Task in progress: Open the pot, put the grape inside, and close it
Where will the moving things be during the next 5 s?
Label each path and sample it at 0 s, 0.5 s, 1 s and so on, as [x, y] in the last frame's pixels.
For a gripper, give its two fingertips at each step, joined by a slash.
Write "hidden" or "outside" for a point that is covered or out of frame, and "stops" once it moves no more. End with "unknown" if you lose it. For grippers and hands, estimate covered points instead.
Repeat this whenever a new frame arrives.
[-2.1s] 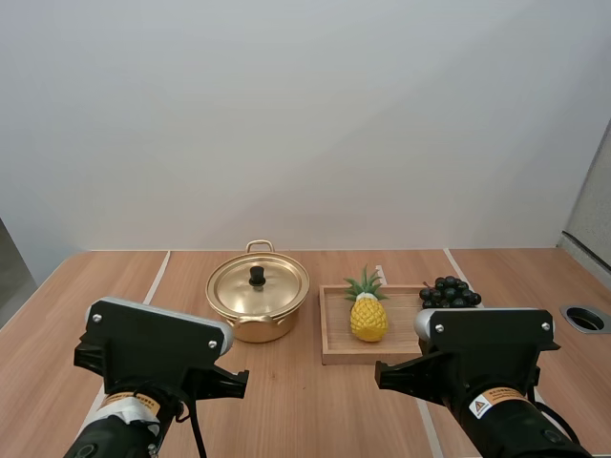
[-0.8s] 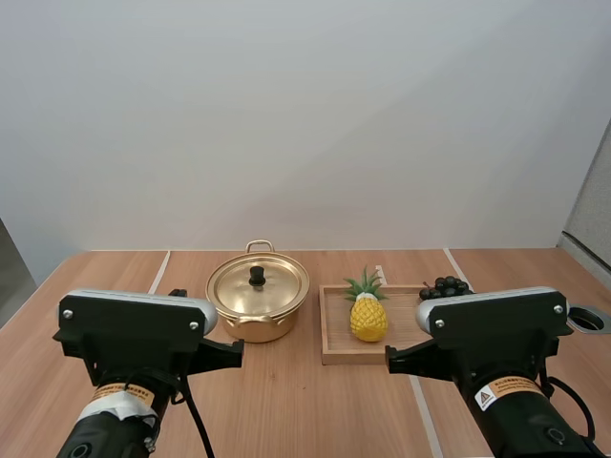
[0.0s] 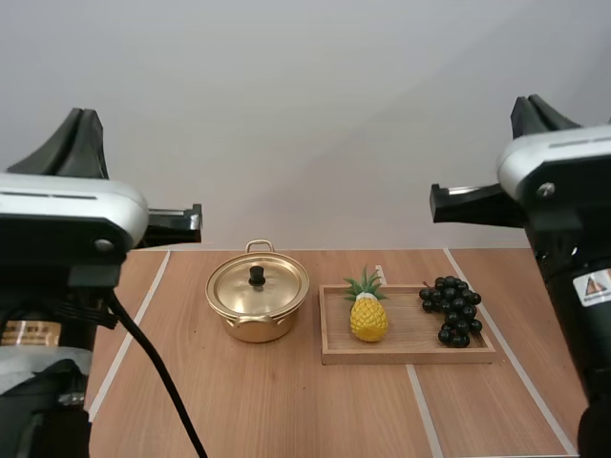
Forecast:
robot's left gripper: [90, 122]/[90, 122] outside outside outside outside [172, 45]/[172, 45] [197, 147]/[197, 147] [200, 162]/[201, 162] [181, 158]/[233, 164] [188, 175]/[237, 182] [219, 231]/[262, 237]
robot's right gripper: [526, 108]/[526, 108] outside outside outside [493, 86]/[493, 86] [500, 152]/[500, 152] [503, 201]/[503, 201] [511, 222]/[511, 222] [491, 225]/[550, 216] stops

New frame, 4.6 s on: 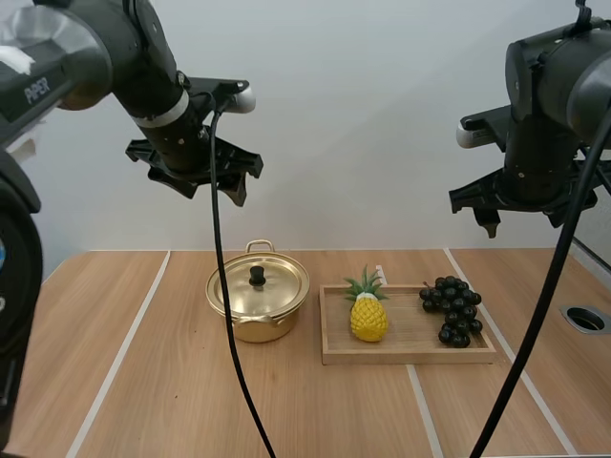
gold pot lid with black knob: [257, 284] [257, 284] [257, 284] [257, 284] [257, 279] [255, 253] [254, 227] [253, 211] hidden hidden hidden
robot's left gripper: [195, 190]/[242, 197] [224, 236]/[266, 242] [227, 239]/[266, 244] [245, 262]/[281, 268] [240, 264]/[276, 273] [251, 266]/[265, 269] [251, 249]/[265, 251] [243, 143]/[259, 147] outside outside outside
robot's right gripper: [490, 226]/[551, 216] [490, 226]/[551, 216] [490, 226]/[551, 216] [490, 226]/[551, 216] [490, 226]/[551, 216] [490, 225]/[551, 215] [490, 225]/[551, 215] [489, 222]/[549, 213] [484, 220]/[545, 212] [459, 220]/[517, 218] [446, 249]/[498, 249]

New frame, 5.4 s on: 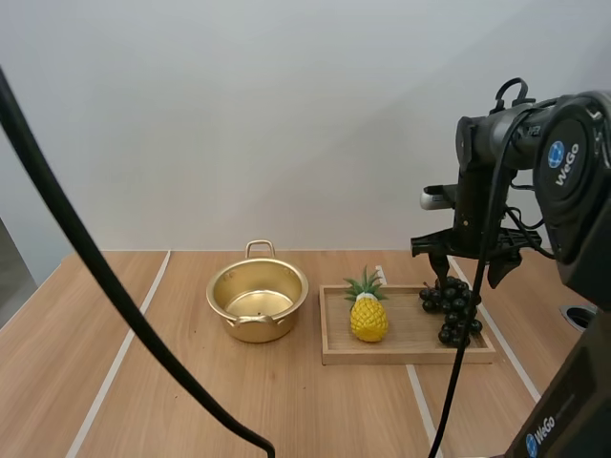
bunch of dark grapes: [453, 307] [453, 307] [455, 308] [461, 291] [473, 241] [472, 155] [441, 68] [369, 106] [327, 151] [293, 199] [267, 241]
robot's right gripper: [441, 281]/[489, 279] [441, 309]/[485, 305] [446, 315]/[473, 313] [456, 297]/[474, 295] [470, 247]/[486, 246] [486, 161]/[503, 159] [428, 75]/[443, 73] [367, 119]/[377, 117] [297, 146]/[304, 141] [280, 201]/[285, 195] [275, 239]/[280, 234]

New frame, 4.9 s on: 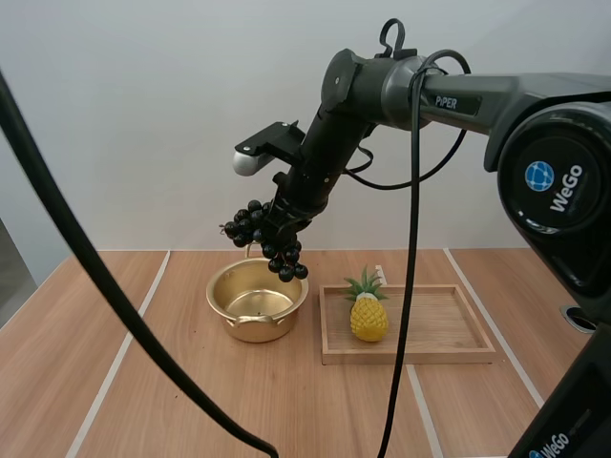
bunch of dark grapes: [266, 237] [268, 257] [267, 284] [259, 297] stops
robot's right gripper: [275, 238]/[280, 232] [275, 258]/[280, 253] [276, 283]/[280, 279] [252, 301]/[255, 297] [260, 301]/[263, 297] [261, 301]/[264, 297] [261, 302]/[265, 298] [251, 307]/[277, 285] [248, 294]/[274, 271] [243, 235]/[270, 211] [280, 138]/[316, 116]

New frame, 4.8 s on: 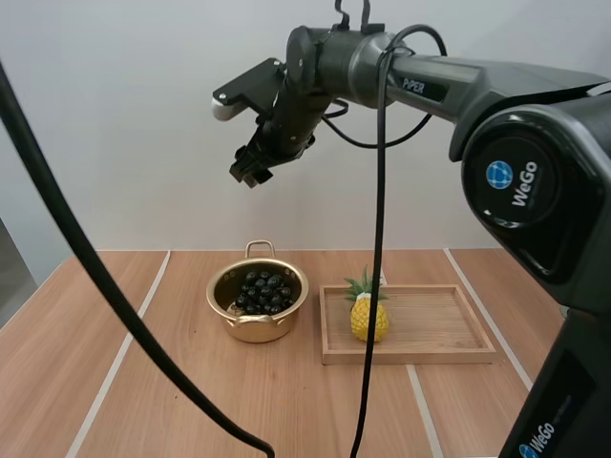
gold pot lid with black knob: hidden hidden hidden hidden hidden hidden [232, 166] [232, 225] [239, 260] [244, 267] [248, 274]
robot's left gripper: outside outside outside outside outside [214, 30]/[234, 34] [226, 144]/[245, 147] [225, 198]/[243, 203] [235, 232]/[252, 237] [239, 244]/[255, 249] [245, 254]/[260, 258]
robot's right gripper: [242, 203]/[272, 179] [394, 63]/[441, 43] outside outside outside stops

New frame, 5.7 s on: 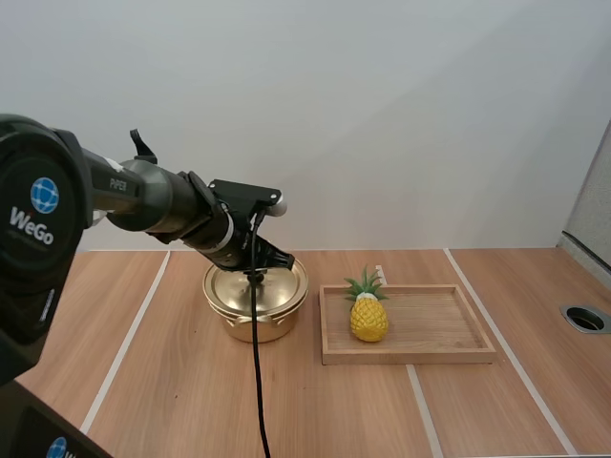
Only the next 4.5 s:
robot's left gripper: [251, 261]/[266, 264] [253, 260]/[268, 264] [247, 265]/[262, 269] [251, 265]/[266, 268] [250, 269]/[265, 272] [248, 264]/[264, 267] [240, 255]/[278, 265] [240, 257]/[276, 267] [247, 264]/[262, 268] [248, 265]/[263, 267]

